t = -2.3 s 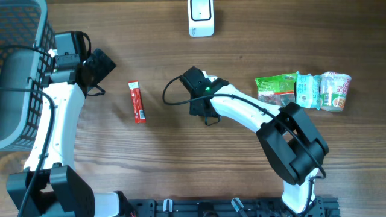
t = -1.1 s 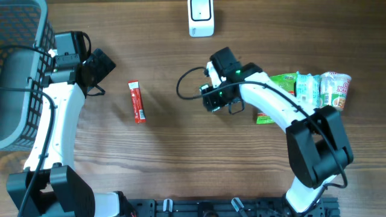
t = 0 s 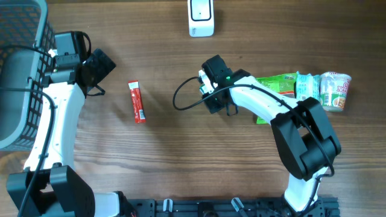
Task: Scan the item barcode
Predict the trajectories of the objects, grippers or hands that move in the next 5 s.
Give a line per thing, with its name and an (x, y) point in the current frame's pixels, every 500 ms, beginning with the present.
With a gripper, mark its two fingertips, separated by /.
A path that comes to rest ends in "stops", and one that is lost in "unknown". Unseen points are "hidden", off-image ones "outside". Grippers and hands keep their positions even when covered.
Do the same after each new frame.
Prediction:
small green and white box: (208, 96) hidden hidden hidden hidden hidden hidden hidden (279, 58) (288, 89) (288, 89)
robot's right gripper: (211, 104)/(217, 101) (211, 80)/(216, 76) outside (206, 1)/outside (216, 10)/(217, 4) (217, 4)/outside (217, 7)/(219, 2) (229, 5)/outside (275, 66)/(282, 65) (279, 92)/(305, 92) (244, 55)/(268, 60)

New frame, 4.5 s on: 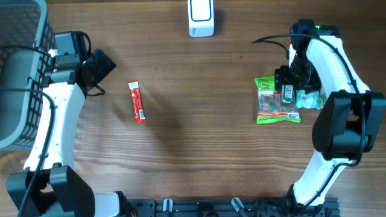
red stick sachet: (137, 102) (137, 102) (137, 102) (137, 102) (142, 101) (156, 99) (196, 93) (200, 92) (202, 93) (206, 94) (207, 95)
robot's right gripper: (279, 92)/(305, 92) (244, 55)/(268, 60) (161, 82)/(185, 80) (129, 110)/(148, 101) (132, 110)/(149, 102) (159, 103)/(171, 97) (212, 87)/(225, 83) (174, 67)/(200, 70) (167, 89)/(171, 90) (182, 94)/(183, 95) (189, 96)/(192, 96)

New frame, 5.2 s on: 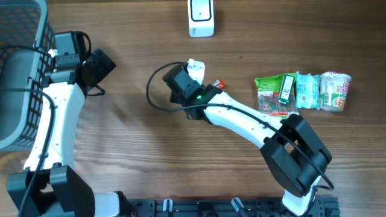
red stick sachet: (207, 95) (207, 95) (208, 96) (209, 97) (210, 98) (212, 99) (203, 91) (195, 83) (191, 80) stops
robot's left gripper: (84, 84)/(106, 63) (84, 84)/(106, 63) (84, 84)/(106, 63) (84, 84)/(106, 63) (84, 84)/(106, 63) (84, 84)/(106, 63) (84, 84)/(106, 63) (84, 84)/(106, 63) (84, 84)/(106, 63) (131, 74)/(149, 56) (180, 68)/(190, 63)
robot's right gripper: (184, 89)/(184, 89) (189, 97)/(189, 97) (203, 107)/(203, 107) (203, 94)/(218, 96) (204, 105)/(215, 107) (207, 112)/(215, 113) (212, 111)/(213, 111) (205, 99)/(206, 99) (198, 100)/(199, 99) (200, 99)/(201, 99) (196, 99)/(196, 98)

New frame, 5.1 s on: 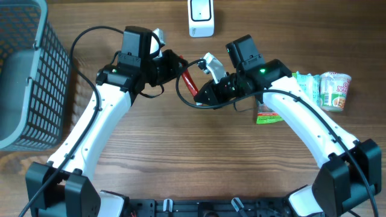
red stick sachet: (191, 82) (182, 78) (182, 76) (187, 76) (192, 75) (203, 74) (220, 69) (225, 35) hidden hidden hidden
robot's left gripper: (183, 66)/(186, 64) (179, 60)/(179, 60) (185, 54)/(186, 54) (192, 56)/(192, 56) (191, 55)/(192, 55) (161, 56)/(182, 46) (147, 56)/(168, 44) (124, 52)/(137, 36) (112, 53)/(127, 35) stops
robot's right gripper: (195, 99)/(196, 98) (192, 100)/(202, 91) (198, 93)/(198, 87) (190, 100)/(189, 95) (189, 96)/(189, 96) (202, 93)/(202, 92) (219, 87)/(219, 86) (225, 55)/(225, 54) (222, 15)/(223, 14) (228, 17)/(229, 17) (222, 24)/(222, 24)

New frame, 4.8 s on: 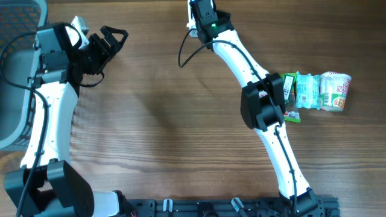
red stick sachet: hidden hidden hidden hidden (202, 7) hidden hidden hidden (258, 55) (249, 84) (247, 91)
robot's right gripper: (225, 24)/(225, 23) (224, 23)/(224, 22) (224, 20)/(224, 19) (219, 17)/(219, 17) (220, 17)/(220, 16) (237, 17)/(237, 17) (233, 22)/(233, 22) (227, 16)/(227, 16) (259, 65)/(259, 65) (253, 101)/(262, 100) (242, 75)/(270, 70)

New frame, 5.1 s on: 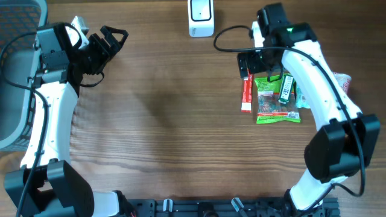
robot's right gripper: (242, 69)/(271, 64) (237, 48)/(267, 43) (237, 48)/(267, 43) (241, 40)/(273, 34) (309, 60)/(367, 48) (309, 129)/(358, 125) (309, 111)/(355, 107) (287, 106)/(321, 105) (280, 110)/(311, 111) (280, 111)/(312, 111) (277, 112)/(311, 110)

